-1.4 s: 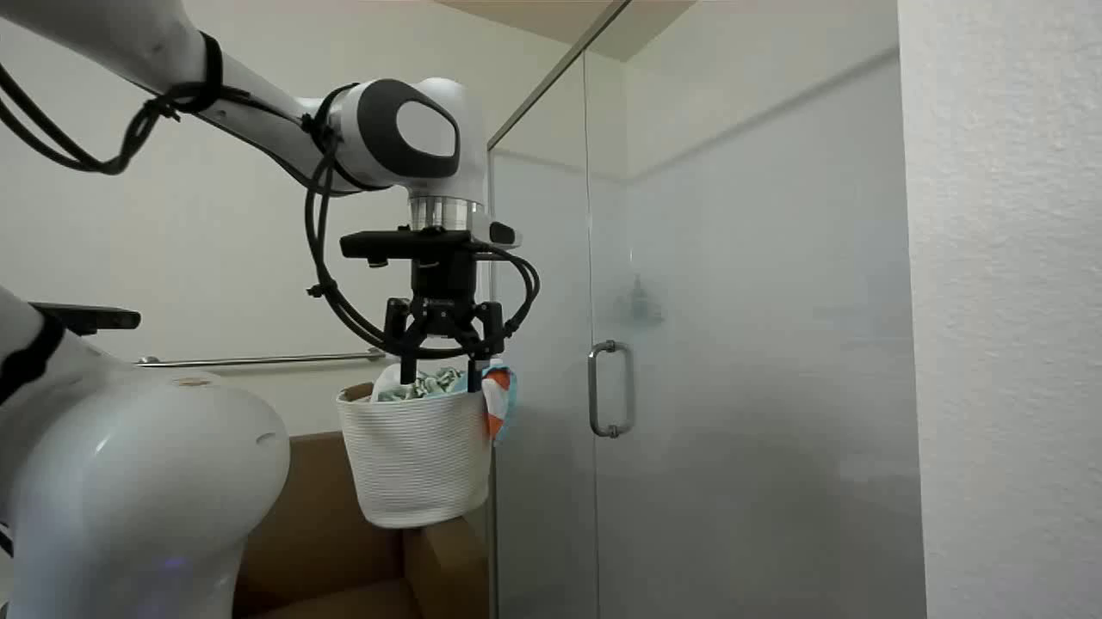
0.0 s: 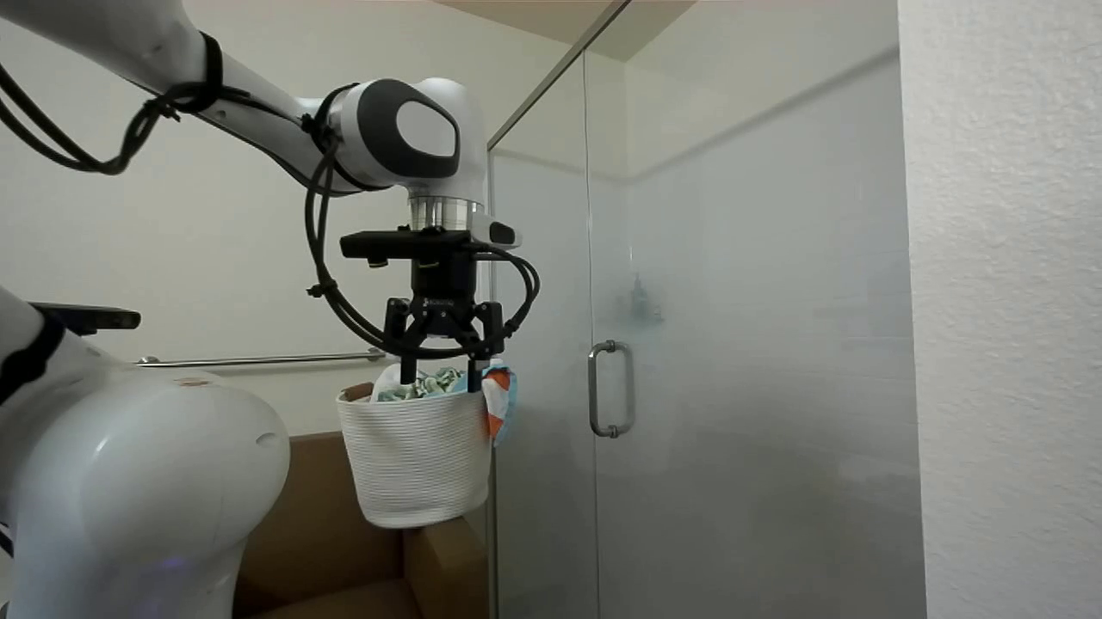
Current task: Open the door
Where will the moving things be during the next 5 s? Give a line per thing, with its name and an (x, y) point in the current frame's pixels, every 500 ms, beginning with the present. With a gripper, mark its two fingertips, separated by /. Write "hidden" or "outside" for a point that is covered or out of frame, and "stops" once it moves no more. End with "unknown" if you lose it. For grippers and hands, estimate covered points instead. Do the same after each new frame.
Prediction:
gripper: (472, 392)/(411, 385) (472, 392)/(411, 385) (498, 403)/(441, 396) (551, 412)/(503, 405) (577, 416)/(534, 408) (578, 415)/(535, 408) (591, 386)/(550, 384) (599, 371)/(562, 375) (611, 375)/(576, 377) (605, 379)/(570, 375) (599, 391)/(565, 381)

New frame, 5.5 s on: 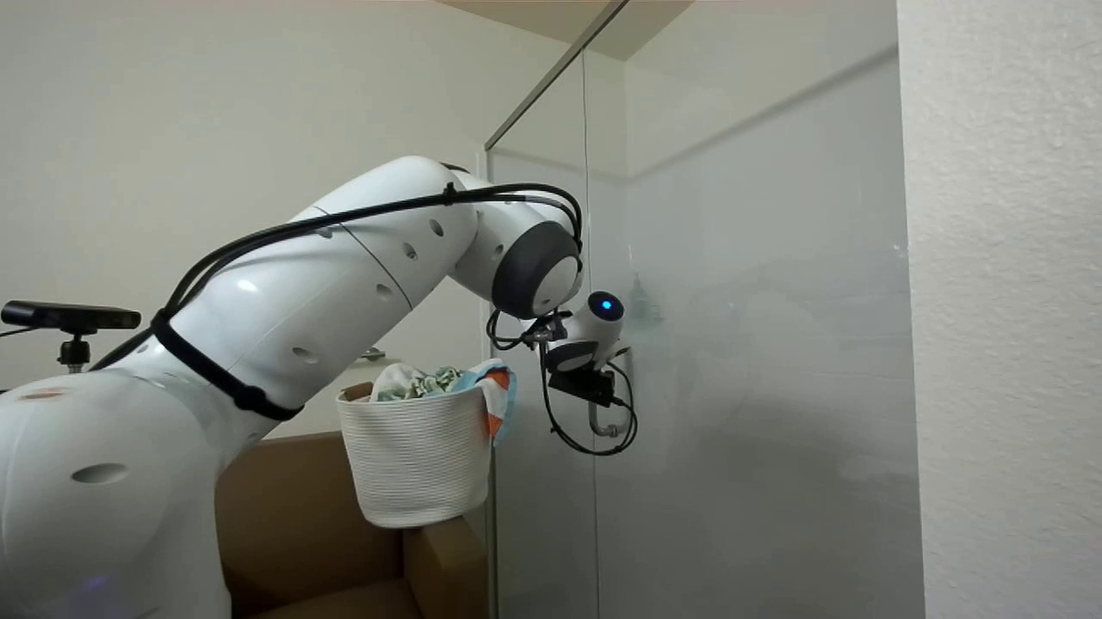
glass shower door with metal handle: (751, 311) (747, 311) (741, 311) (731, 311) (721, 310) (710, 309) (704, 309) (700, 309) (697, 309) (689, 309) (679, 309)
gripper: (591, 392)/(558, 380) (587, 392)/(554, 381) (578, 393)/(543, 382) (557, 395)/(522, 385) (537, 398)/(501, 387) (516, 402)/(478, 391) (511, 394)/(472, 384) (510, 399)/(470, 388) (498, 401)/(457, 391) (480, 406)/(437, 396) (462, 411)/(417, 402)

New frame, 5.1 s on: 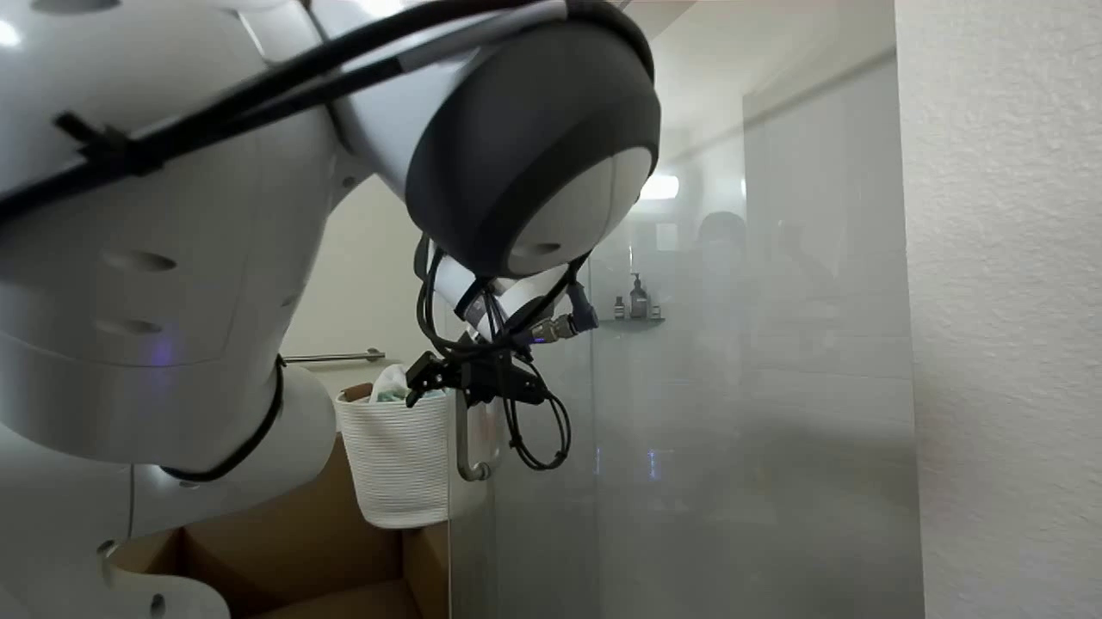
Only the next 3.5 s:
gripper: (456, 412)/(411, 404) (443, 417)/(395, 408) (441, 417)/(393, 409) (453, 417)/(402, 406) (482, 405)/(429, 393) (454, 366)/(394, 358) (459, 299)/(398, 307) (478, 251)/(418, 263)

